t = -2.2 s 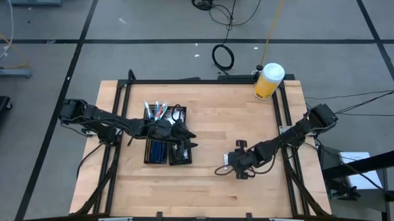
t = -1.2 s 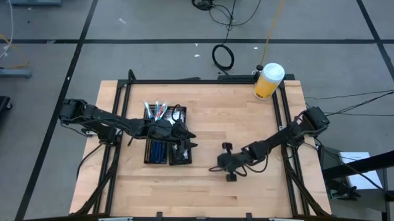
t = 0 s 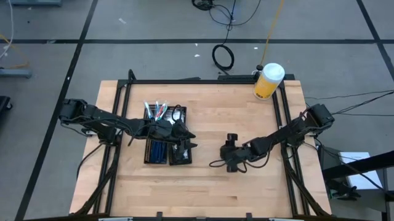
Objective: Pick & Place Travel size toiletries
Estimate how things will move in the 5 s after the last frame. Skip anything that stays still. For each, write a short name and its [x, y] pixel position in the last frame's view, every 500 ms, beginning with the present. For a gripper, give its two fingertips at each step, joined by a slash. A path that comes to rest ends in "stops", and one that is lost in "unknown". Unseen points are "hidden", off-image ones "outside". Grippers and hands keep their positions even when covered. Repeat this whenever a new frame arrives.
small silver toiletry tube: hidden hidden [223, 158] [220, 160] [220, 157] [220, 154] [219, 154] [219, 154] [204, 148] [185, 146] [181, 147]
robot's left gripper: [196, 137]/[197, 145] [196, 137]/[197, 145] [196, 137]/[197, 145] [196, 137]/[197, 145] [197, 137]/[198, 145] [209, 148]/[208, 158] [222, 149]/[221, 160] [222, 152]/[221, 156] [211, 147]/[211, 148] [182, 148]/[182, 149] [178, 145]/[179, 149]
robot's right gripper: [221, 156]/[222, 147] [228, 154]/[229, 146] [233, 160]/[233, 155] [231, 157]/[231, 156] [222, 152]/[222, 152] [225, 154]/[225, 154] [225, 154]/[225, 154] [224, 154]/[224, 154] [225, 149]/[226, 143] [227, 150]/[229, 140] [228, 150]/[229, 141]

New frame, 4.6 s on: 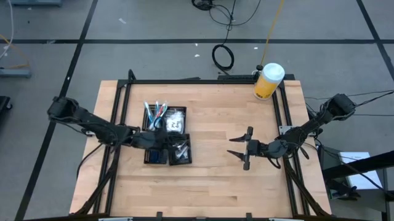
robot's left gripper: [179, 148]/[179, 149] [178, 146]/[180, 151] [176, 157]/[172, 163] [141, 162]/[130, 167] [151, 141]/[144, 149] [149, 139]/[144, 147] [151, 134]/[146, 143] stops
robot's right gripper: [227, 150]/[229, 140] [228, 152]/[229, 142] [230, 153]/[231, 143] [245, 152]/[245, 141] [251, 142]/[251, 132] [248, 147]/[247, 137] [247, 144]/[245, 135] [249, 140]/[247, 131] stops

